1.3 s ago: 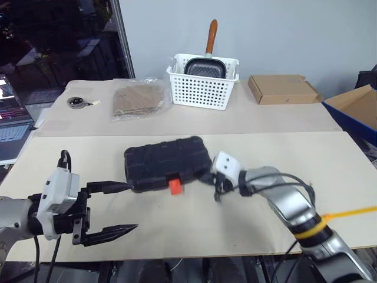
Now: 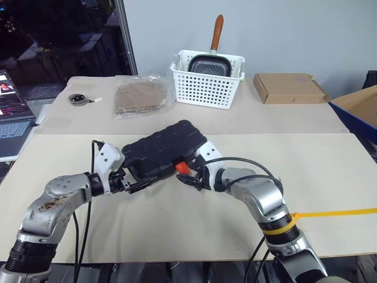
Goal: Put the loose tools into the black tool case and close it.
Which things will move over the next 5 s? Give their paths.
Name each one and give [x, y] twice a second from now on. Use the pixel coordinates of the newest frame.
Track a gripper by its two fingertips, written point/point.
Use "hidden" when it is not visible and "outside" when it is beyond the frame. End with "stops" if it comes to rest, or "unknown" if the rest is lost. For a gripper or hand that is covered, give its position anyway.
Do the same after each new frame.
left gripper: [143, 160]/[158, 178] [144, 161]/[158, 179] [145, 161]/[159, 181] [145, 162]/[160, 182] [147, 161]/[161, 181] [147, 161]/[162, 180] [148, 161]/[163, 180] [150, 160]/[164, 179] stops
right gripper: [176, 176]/[186, 165] [176, 176]/[186, 164] [175, 175]/[185, 164] [176, 174]/[186, 163] [177, 173]/[186, 163] [173, 167]/[183, 157] [170, 168]/[181, 157] [180, 167]/[189, 157] [180, 161]/[183, 158] [175, 167]/[177, 165] [172, 163]/[175, 160]

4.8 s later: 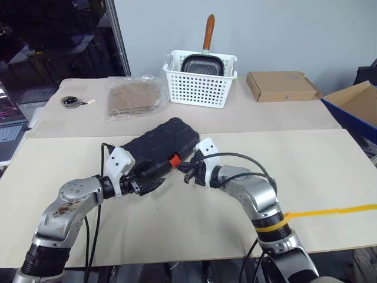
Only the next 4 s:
left gripper: [151, 161]/[166, 178] [151, 161]/[165, 178] [150, 161]/[164, 178] [150, 162]/[164, 178] [151, 161]/[166, 177] [151, 160]/[166, 177] [151, 160]/[166, 176] [149, 161]/[164, 177] [143, 165]/[159, 182]
right gripper: [176, 166]/[178, 164] [168, 157]/[170, 155] [167, 157]/[170, 155] [169, 157]/[171, 154] [181, 164]/[183, 162] [176, 168]/[178, 166] [170, 169]/[172, 166] [173, 169]/[176, 167] [192, 176]/[197, 169]

